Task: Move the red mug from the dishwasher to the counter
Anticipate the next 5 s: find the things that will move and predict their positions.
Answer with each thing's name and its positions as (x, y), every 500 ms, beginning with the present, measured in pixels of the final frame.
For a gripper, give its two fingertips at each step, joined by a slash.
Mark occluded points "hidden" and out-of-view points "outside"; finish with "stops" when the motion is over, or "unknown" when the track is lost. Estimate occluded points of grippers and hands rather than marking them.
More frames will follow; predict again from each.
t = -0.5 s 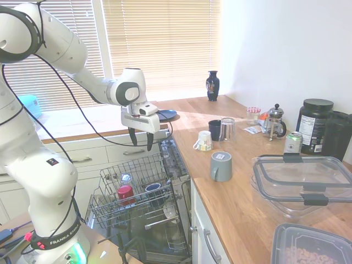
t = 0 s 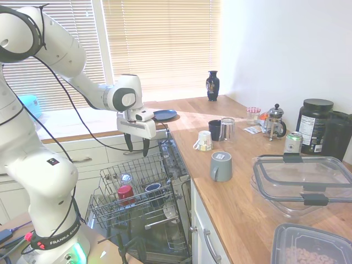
red mug: (127, 195) (127, 195) (127, 195) (127, 195) (127, 195) (126, 195) (126, 195) (126, 191) (129, 172) (131, 154) (137, 138)
gripper: (144, 156)/(131, 152) (133, 176)/(118, 176) (129, 188)/(114, 190) (131, 196)/(117, 199) (136, 197)/(122, 200) (135, 198)/(121, 202) (131, 199)/(123, 201) (129, 201)/(126, 202) (128, 198)/(128, 198) (127, 174)/(126, 174) (139, 140)/(139, 140)

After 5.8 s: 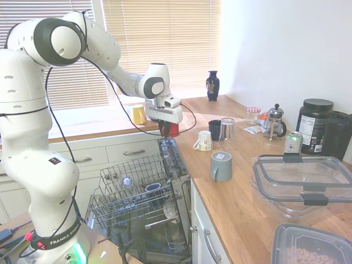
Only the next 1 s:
red mug: (169, 128) (183, 132) (188, 134)
gripper: (165, 136)/(165, 136) (179, 139)/(178, 139) (184, 141)/(183, 141)

